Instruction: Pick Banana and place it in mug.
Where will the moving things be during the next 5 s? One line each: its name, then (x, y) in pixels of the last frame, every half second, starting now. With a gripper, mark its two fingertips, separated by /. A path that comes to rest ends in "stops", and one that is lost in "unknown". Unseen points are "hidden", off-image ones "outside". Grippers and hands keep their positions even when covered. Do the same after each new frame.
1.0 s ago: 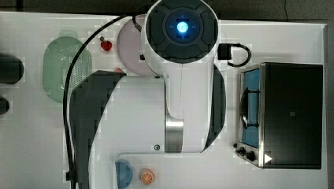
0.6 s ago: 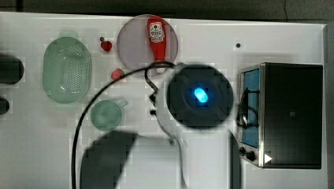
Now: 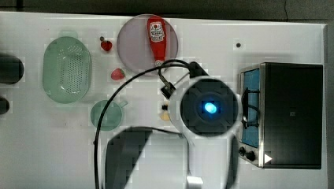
yellow peeled toy banana: (173, 114) (173, 114) hidden hidden hidden hidden hidden (128, 101) (123, 107) (116, 115) (112, 119)
gripper: (189, 120)/(168, 97) (183, 129)/(165, 115) (177, 117)/(158, 107) (175, 122)/(160, 115) (177, 115)/(170, 111) (182, 110)/(172, 105) (184, 104)/(171, 98) (123, 114)/(111, 113) (102, 130)/(90, 128) (96, 124)/(86, 120) (105, 132)/(87, 125)

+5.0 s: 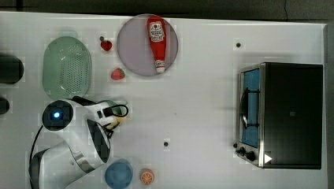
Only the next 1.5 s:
gripper: (105, 133)/(88, 126) (107, 123)/(85, 113) (134, 107)/(111, 86) (199, 128)/(180, 96)

